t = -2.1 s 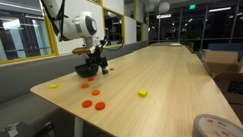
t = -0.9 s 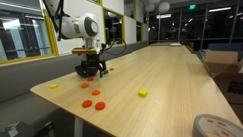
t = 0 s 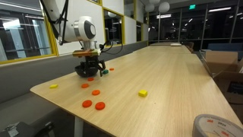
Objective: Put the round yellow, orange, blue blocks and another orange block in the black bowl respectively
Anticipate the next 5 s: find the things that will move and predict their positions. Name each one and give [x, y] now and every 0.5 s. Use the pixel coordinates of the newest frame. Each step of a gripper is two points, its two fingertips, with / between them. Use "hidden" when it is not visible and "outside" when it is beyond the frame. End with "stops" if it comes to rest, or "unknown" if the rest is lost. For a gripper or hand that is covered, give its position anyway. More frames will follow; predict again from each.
round red-orange block: [91, 79] [91, 79] [91, 79] [91, 79] [91, 79] [91, 79] [91, 79] [91, 79] [94, 78] [98, 76] [103, 68]
gripper: [101, 76]/[88, 77] [102, 77]/[90, 78] [100, 76]/[87, 77] [98, 78]/[85, 78] [98, 78]/[85, 77] [98, 78]/[85, 77] [98, 79]/[85, 79] [97, 80]/[86, 79] [96, 79]/[90, 79] [102, 75]/[97, 75] [107, 68]/[102, 69]

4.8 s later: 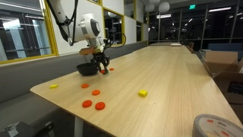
round red-orange block: [103, 71] [104, 65] [96, 62] hidden hidden hidden hidden hidden hidden hidden hidden
gripper: [106, 71]/[101, 72] [107, 64]/[102, 65] [99, 62]/[94, 62] [98, 63]/[92, 63] [105, 65]/[94, 65] [111, 62]/[99, 62] [110, 50]/[98, 52] [101, 34]/[91, 40] [90, 34]/[79, 39] [85, 30]/[71, 35] [83, 24]/[67, 27]

